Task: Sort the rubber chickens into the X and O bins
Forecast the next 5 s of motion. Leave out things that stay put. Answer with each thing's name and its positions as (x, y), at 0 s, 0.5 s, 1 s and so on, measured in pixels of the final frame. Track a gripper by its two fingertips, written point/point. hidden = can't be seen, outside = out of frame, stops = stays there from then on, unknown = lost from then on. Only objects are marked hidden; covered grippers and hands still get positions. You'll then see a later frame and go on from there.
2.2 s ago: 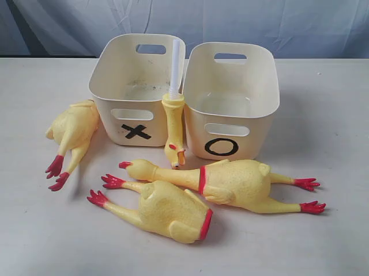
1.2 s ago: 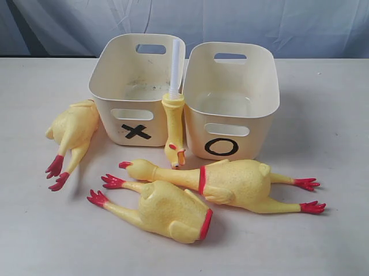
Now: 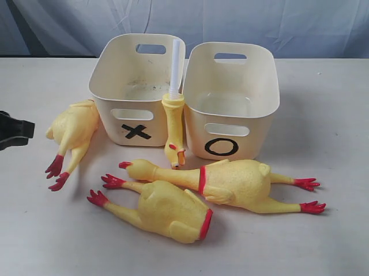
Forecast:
whole rubber chicken: (74, 132) (74, 132) (74, 132) (52, 105) (15, 61) (117, 17) (190, 6) (221, 9) (235, 21) (234, 45) (234, 69)
black robot gripper: (31, 137)/(33, 125) (60, 124)/(60, 113) (79, 124)/(77, 113) (56, 101)/(58, 87) (14, 60)/(21, 43) (107, 15)/(116, 7) outside outside (237, 11)/(248, 1) (240, 12)/(252, 2) (243, 14)/(256, 3)

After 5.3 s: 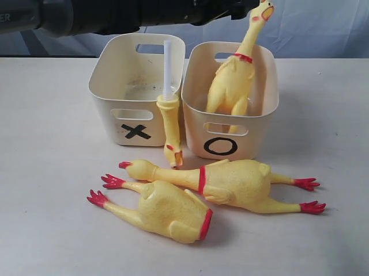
headless rubber chicken body: (161, 209) (161, 209) (161, 209) hidden (161, 209) (167, 217) (184, 220) (192, 155) (83, 12) (126, 29) (146, 88)
black robot gripper: (245, 14)/(258, 3) (249, 65)/(260, 44) (250, 178)/(205, 94) (238, 226)/(141, 97) (190, 215)/(149, 154) (173, 223)/(151, 187) (175, 225)/(161, 202) (201, 195)/(193, 181) outside outside (130, 47)/(142, 22)

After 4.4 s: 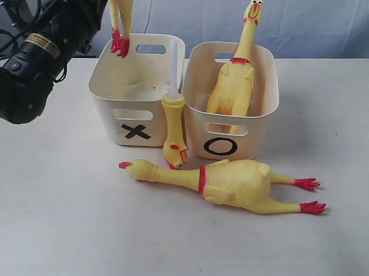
headless rubber chicken body: (121, 14) (147, 87) (140, 92) (139, 92) (138, 92) (138, 92) (137, 90) stops
rubber chicken head with white tube: (174, 115) (172, 114) (172, 114) (172, 114) (172, 114) (171, 106) (169, 85) (124, 29) (139, 53) (155, 82) (153, 84)
black robot gripper: outside (116, 28)/(130, 1) (186, 125)/(189, 106) (168, 146)/(169, 118) (170, 129)/(164, 101) (192, 74)/(178, 59) (199, 48)/(184, 40) outside outside (213, 71)/(192, 49) (212, 150)/(203, 127)

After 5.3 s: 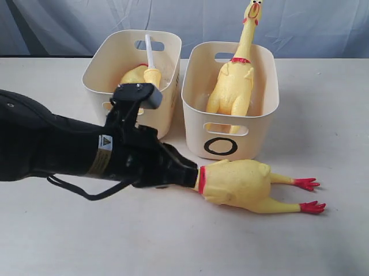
whole rubber chicken: (228, 185) (228, 185) (228, 185) (228, 184) (227, 184) (228, 182) (229, 178) (240, 164) (287, 110) (279, 44) (261, 30)
black robot gripper: (195, 184)/(197, 168) (180, 234)/(202, 198) (97, 185)/(93, 157) (109, 193)/(107, 168) (146, 219)/(157, 194) (165, 219)/(178, 196) (171, 200)/(179, 180) (185, 174)/(187, 157) (229, 118)/(221, 100) (233, 90)/(230, 62) (237, 80)/(231, 54)

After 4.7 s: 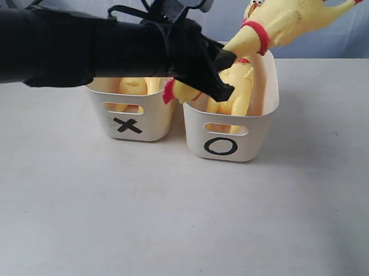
whole rubber chicken: (272, 32) (254, 29) (254, 41) (258, 54) stops
black robot gripper: (232, 91)/(235, 56) (240, 72)/(229, 52) (251, 55)/(231, 36) (283, 91)/(288, 78) (176, 171)/(208, 151) (65, 187)/(85, 145) outside outside outside outside outside

